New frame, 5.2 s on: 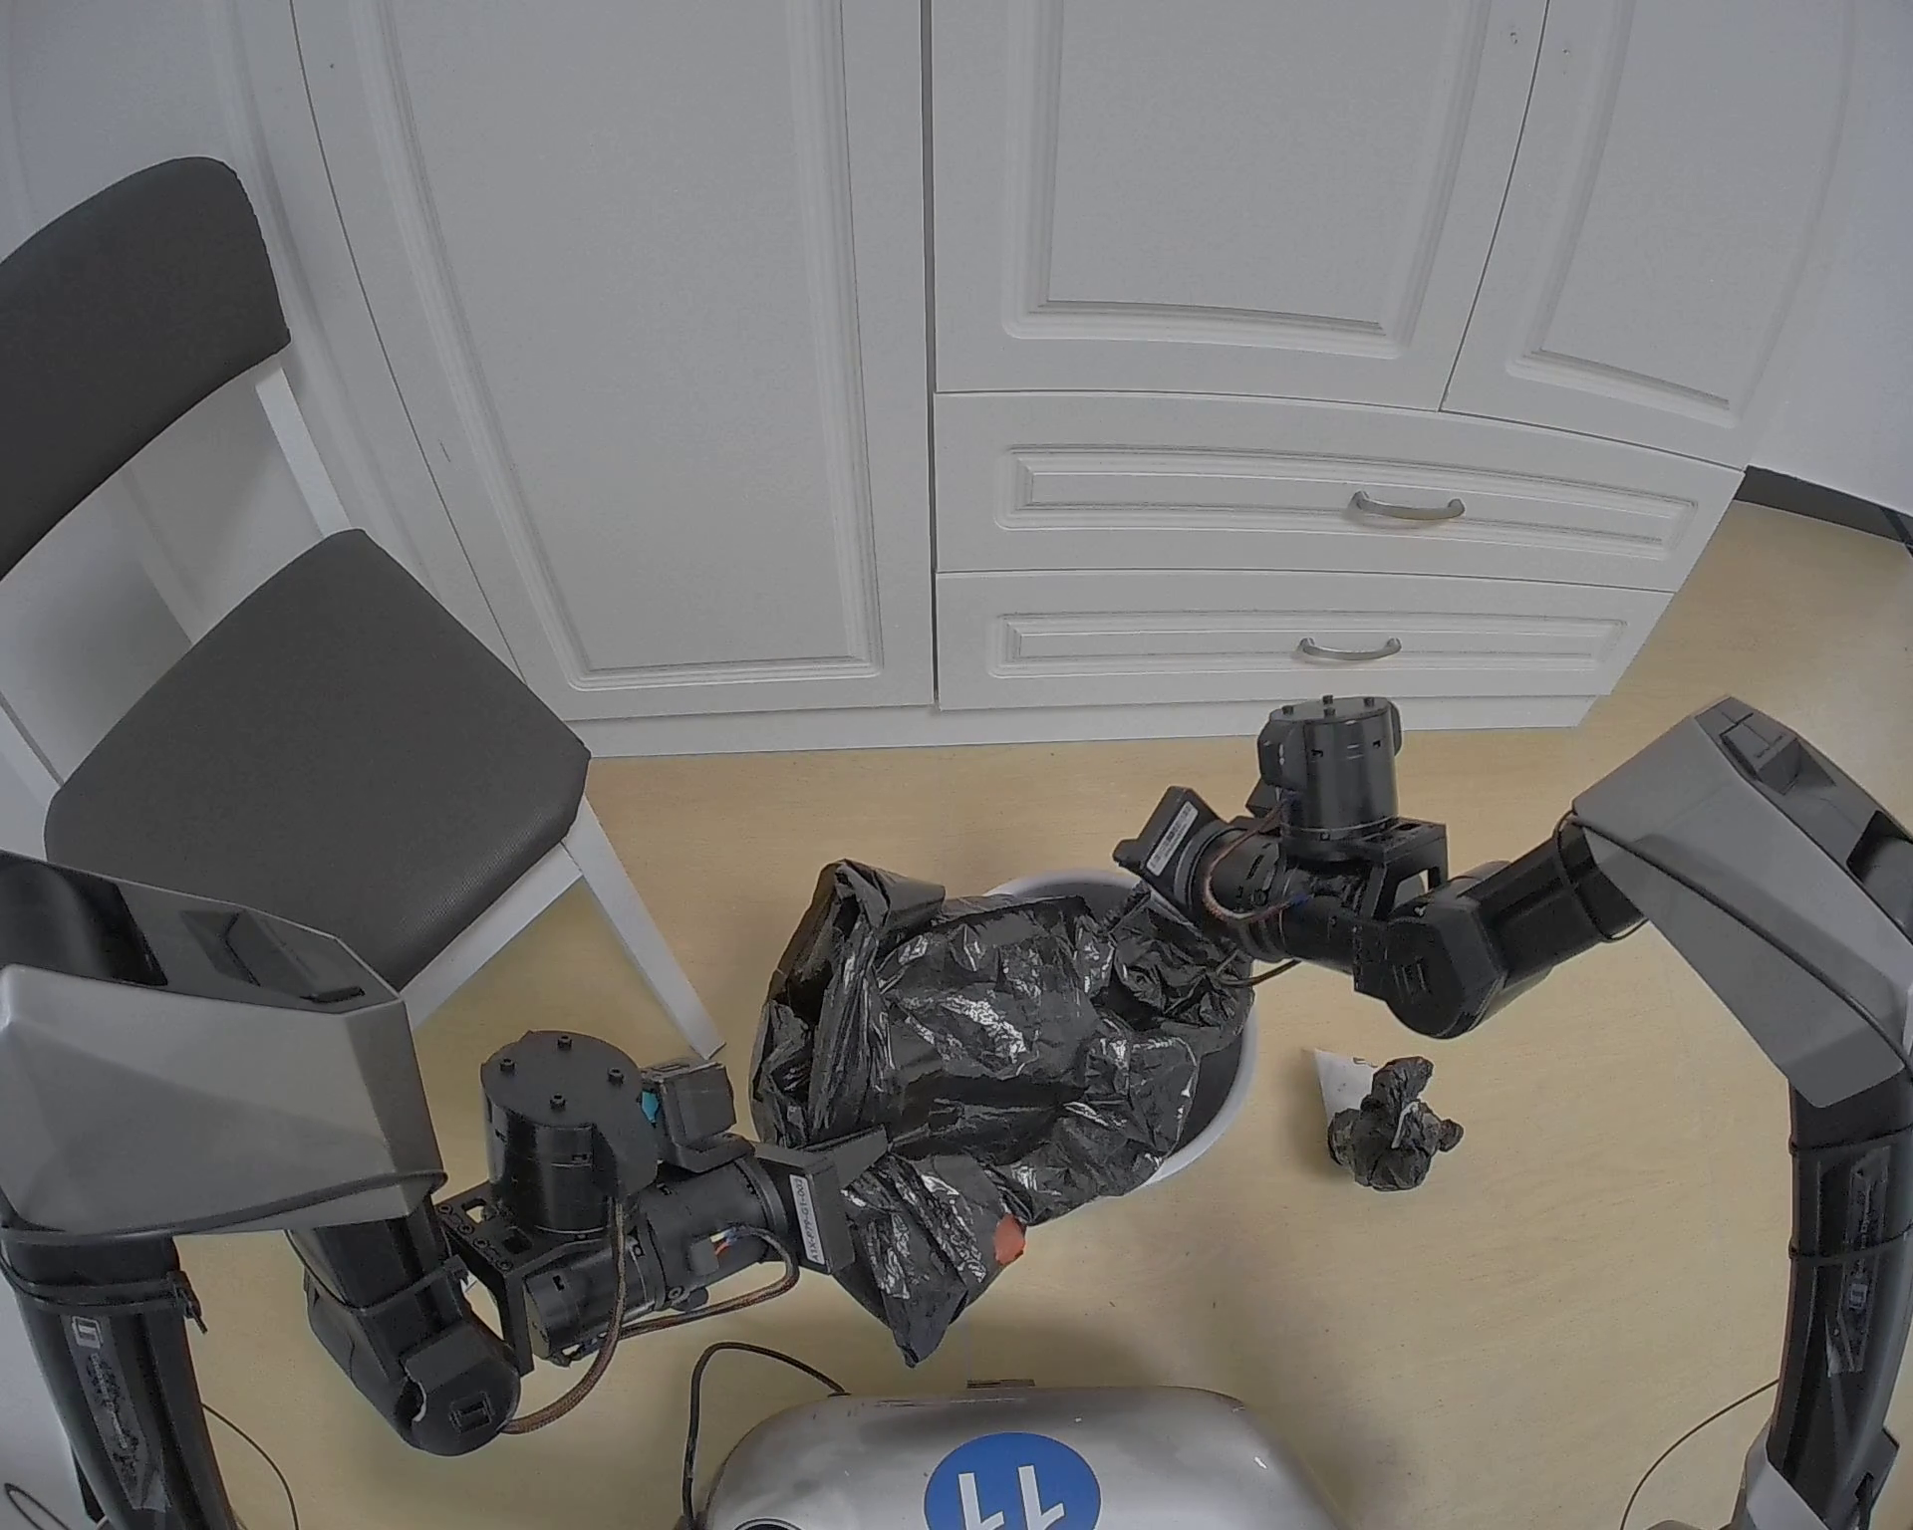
black plastic bag: (980, 1079) (963, 1077) (945, 1076) (968, 1055) (1041, 1020) (1069, 1011) (1077, 1018) stops
robot's left gripper: (871, 1133)/(879, 1135) (855, 1130)/(863, 1131) (851, 1125)/(859, 1127) (892, 1093)/(900, 1094) (1015, 1044)/(1023, 1045) (1094, 1035)/(1101, 1036) (1109, 1017)/(1116, 1017) (1023, 1029)/(1172, 1048) (913, 1048)/(1076, 1080) (834, 1037)/(986, 1062) (837, 1058)/(987, 1084)
robot's right gripper: (1119, 854)/(1124, 858) (1226, 938)/(1232, 939) (1176, 1024)/(1182, 1024) (1194, 987)/(1200, 988) (1320, 882)/(1326, 884) (1341, 862)/(1346, 863) (1332, 869)/(1338, 871) (1304, 893)/(1310, 893) (1224, 936)/(1231, 935) (1198, 944)/(1260, 936) (1168, 953)/(1300, 937)

